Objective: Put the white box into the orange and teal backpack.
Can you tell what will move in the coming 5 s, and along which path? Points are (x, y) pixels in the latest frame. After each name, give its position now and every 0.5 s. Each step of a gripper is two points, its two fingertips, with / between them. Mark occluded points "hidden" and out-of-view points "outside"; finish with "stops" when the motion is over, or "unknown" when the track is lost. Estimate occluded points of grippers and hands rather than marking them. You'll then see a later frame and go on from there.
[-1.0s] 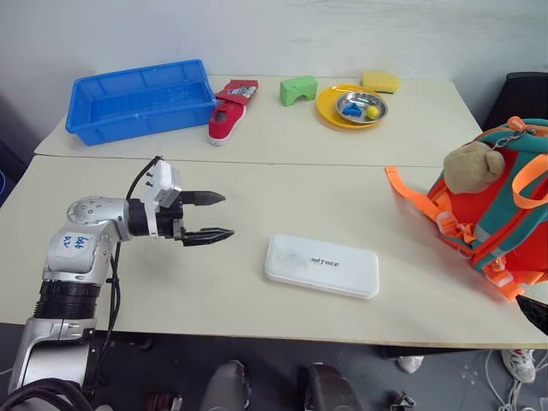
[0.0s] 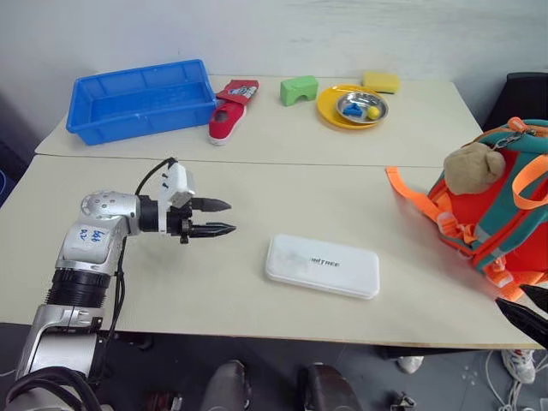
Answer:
white box: (322, 266) (325, 266) (329, 266) (330, 266) (330, 266) (329, 264) (324, 257) (316, 232) (311, 191) (304, 170) (290, 146)
orange and teal backpack: (500, 204) (500, 204) (500, 204) (500, 204) (500, 204) (500, 204) (500, 204) (500, 204) (499, 203) (494, 201) (483, 200)
plush bear keychain: (474, 168) (474, 168) (474, 168) (474, 168) (474, 168) (474, 168) (474, 168) (474, 168) (471, 168) (458, 166) (432, 166)
left gripper: (231, 206)/(236, 228) (249, 233)/(252, 242) (266, 253)/(268, 254) (272, 259)/(274, 257) (270, 253)/(273, 251) (283, 256)/(290, 251) (303, 253)/(307, 249) (295, 230)/(299, 226) (284, 195)/(287, 189) (278, 176)/(281, 170) (265, 155)/(267, 150)
right gripper: (495, 299)/(520, 285) (444, 288)/(455, 281) (403, 274)/(407, 272) (386, 264)/(387, 266) (386, 271)/(388, 271) (383, 270)/(385, 271) (377, 269)/(379, 270) (413, 270)/(423, 269) (487, 258)/(512, 254) (453, 200)/(468, 207) (433, 200)/(447, 206)

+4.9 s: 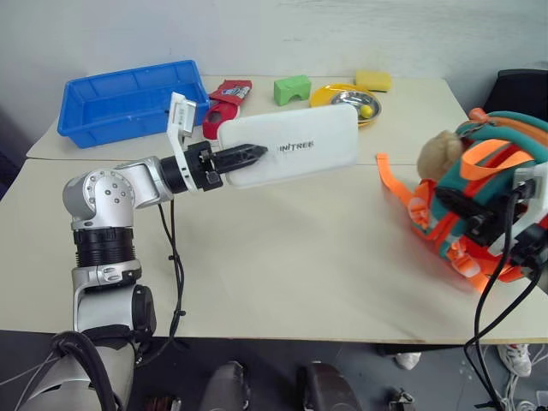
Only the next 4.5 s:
white box: (289, 146) (294, 143) (318, 150) (328, 182) hidden hidden hidden hidden hidden hidden
orange and teal backpack: (488, 195) (462, 219) (451, 237) (450, 240) (447, 233) (446, 231) (442, 228) (438, 230) stops
plush bear keychain: (441, 157) (395, 202) (379, 228) (391, 245) (365, 231) (356, 221) (355, 211) (333, 190) (306, 196) (305, 225)
left gripper: (265, 156)/(268, 150) (262, 154)/(264, 150) (281, 158)/(283, 158) (308, 184)/(308, 190) (394, 205)/(392, 213) (330, 182)/(325, 215) (347, 184)/(340, 231) (331, 175)/(326, 200) (290, 182)/(287, 198) (259, 207)/(258, 234)
right gripper: (434, 190)/(449, 198) (428, 239)/(439, 238) (436, 271)/(443, 265) (427, 264)/(434, 259) (405, 262)/(413, 257) (397, 266)/(404, 260) (393, 260)/(401, 255) (396, 264)/(403, 259) (429, 277)/(439, 265) (500, 296)/(514, 270)

